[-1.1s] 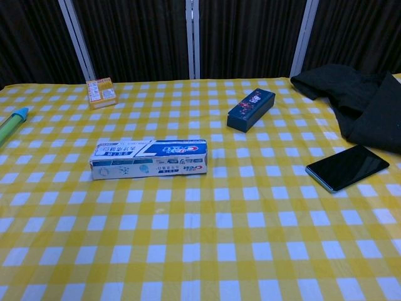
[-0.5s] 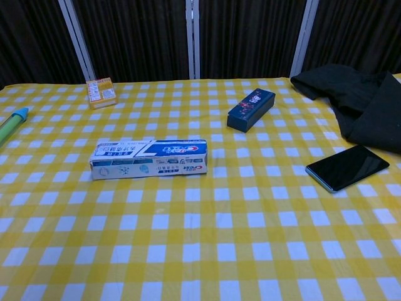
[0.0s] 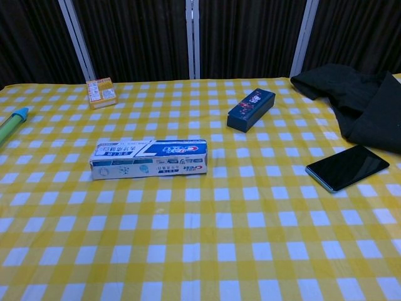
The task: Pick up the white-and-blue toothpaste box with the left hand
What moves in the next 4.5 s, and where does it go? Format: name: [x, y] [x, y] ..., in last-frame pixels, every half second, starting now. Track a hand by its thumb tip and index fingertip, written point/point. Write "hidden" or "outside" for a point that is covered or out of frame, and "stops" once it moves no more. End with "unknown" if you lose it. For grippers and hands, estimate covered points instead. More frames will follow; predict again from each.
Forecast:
white-and-blue toothpaste box: [149, 159] [149, 159] [149, 159] [149, 159] [149, 160] [162, 149] [191, 108] [206, 33] [183, 2] [157, 59]
blue-and-white toothpaste tube: hidden hidden hidden hidden hidden hidden [168, 129] [158, 115] [174, 139] [177, 145]
left robot hand: outside [63, 127]/[92, 84] [117, 143]/[139, 110] [152, 156]/[171, 125] [164, 175]/[183, 139] [182, 159]/[195, 131] [208, 113]/[217, 82] [221, 50]/[224, 14] outside [152, 105]/[172, 61]

